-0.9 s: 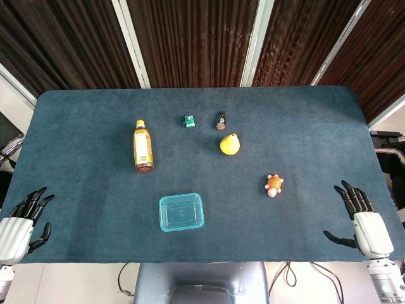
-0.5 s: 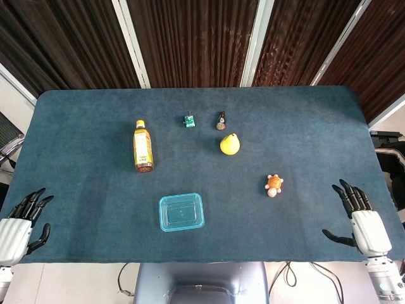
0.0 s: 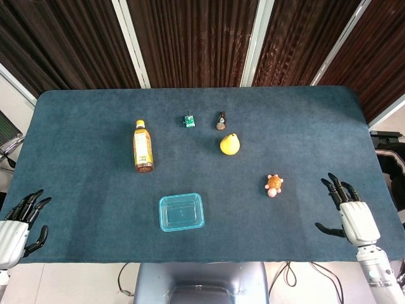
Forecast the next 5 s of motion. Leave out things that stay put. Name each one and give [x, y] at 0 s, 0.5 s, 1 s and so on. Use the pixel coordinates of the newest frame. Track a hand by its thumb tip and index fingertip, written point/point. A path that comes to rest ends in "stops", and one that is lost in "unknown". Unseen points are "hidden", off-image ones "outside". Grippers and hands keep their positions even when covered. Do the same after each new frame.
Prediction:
left robot hand: [46, 226]/[51, 198] [41, 227]/[46, 199] [37, 228]/[42, 199] [37, 228]/[42, 199] [38, 229]/[43, 200] [39, 229]/[44, 201] [40, 230]/[45, 201] [41, 230]/[47, 202] stops
right robot hand: [316, 224]/[321, 179] [297, 201]/[296, 171] [284, 195]/[283, 171] [277, 195]/[276, 176] [280, 193]/[279, 181] [280, 193]/[280, 184] [282, 194]/[281, 171] [281, 196]/[280, 169] [278, 198]/[278, 179] [278, 197]/[279, 185] [280, 197]/[281, 186]

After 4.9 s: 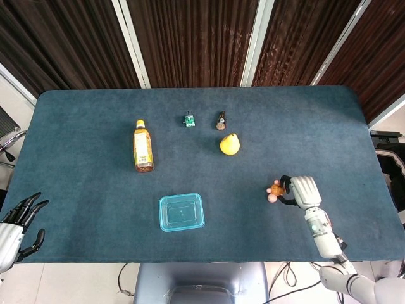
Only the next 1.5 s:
right robot hand: [279, 196]/[281, 186] [282, 199]/[282, 183] [292, 215]/[293, 174] [340, 232]/[356, 188]

